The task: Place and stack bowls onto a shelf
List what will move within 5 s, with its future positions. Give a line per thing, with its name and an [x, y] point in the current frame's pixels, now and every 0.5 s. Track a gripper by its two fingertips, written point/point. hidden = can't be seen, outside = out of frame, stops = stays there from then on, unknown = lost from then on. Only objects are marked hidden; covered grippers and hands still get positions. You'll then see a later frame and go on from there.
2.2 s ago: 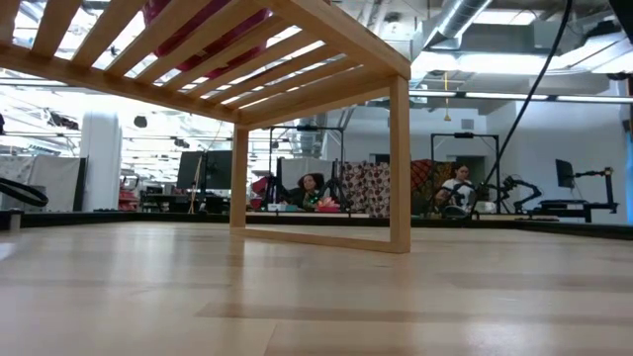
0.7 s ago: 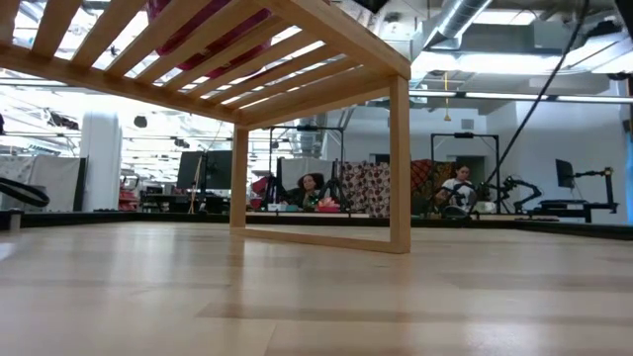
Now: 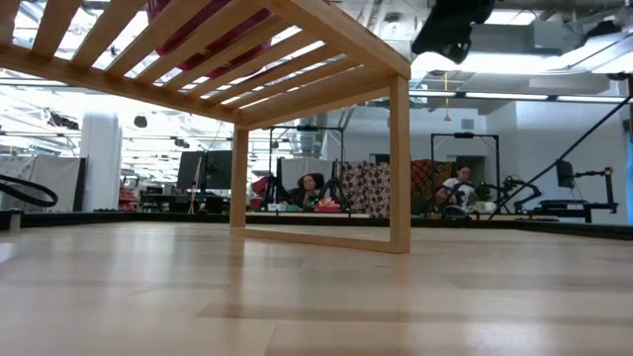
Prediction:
dark red bowl: [210, 22] [210, 22] [210, 22] [210, 22] [210, 22] [210, 22] [210, 22] [210, 22] [208, 23] [200, 30] [195, 34]
robot's right gripper: [417, 53]/[417, 53] [407, 64]/[407, 64] [441, 62]/[441, 64] outside outside outside outside outside outside outside outside

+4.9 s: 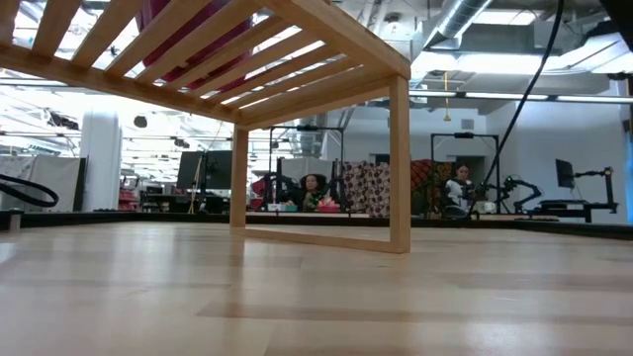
robot's left gripper: outside outside outside outside outside outside outside outside outside [182, 46]/[182, 46] [172, 35]/[172, 35]
robot's right gripper: outside outside outside outside [503, 9]/[503, 9] [497, 4]/[497, 5] outside outside outside outside outside

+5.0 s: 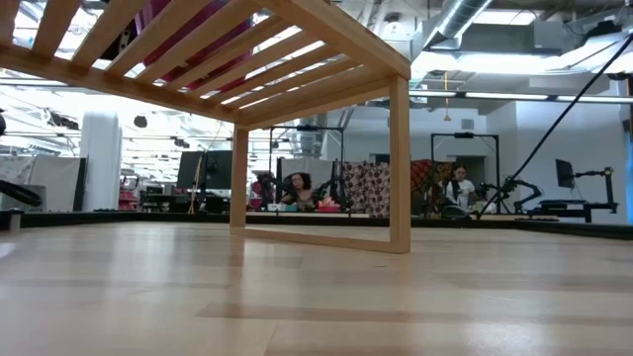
dark red bowl: [195, 34] [223, 33] [254, 30] stops
robot's left gripper: [172, 35]/[172, 35] [184, 19]/[184, 19] [205, 1]/[205, 1] outside outside outside [137, 55]/[137, 55] [136, 66]/[136, 66] [138, 68]/[138, 68] [138, 69]/[138, 69] [157, 81]/[157, 81]
robot's right gripper: outside outside outside outside outside outside [456, 35]/[456, 35] [481, 75]/[480, 75] [508, 93]/[508, 94] [513, 98]/[510, 101] [513, 99]/[510, 102]

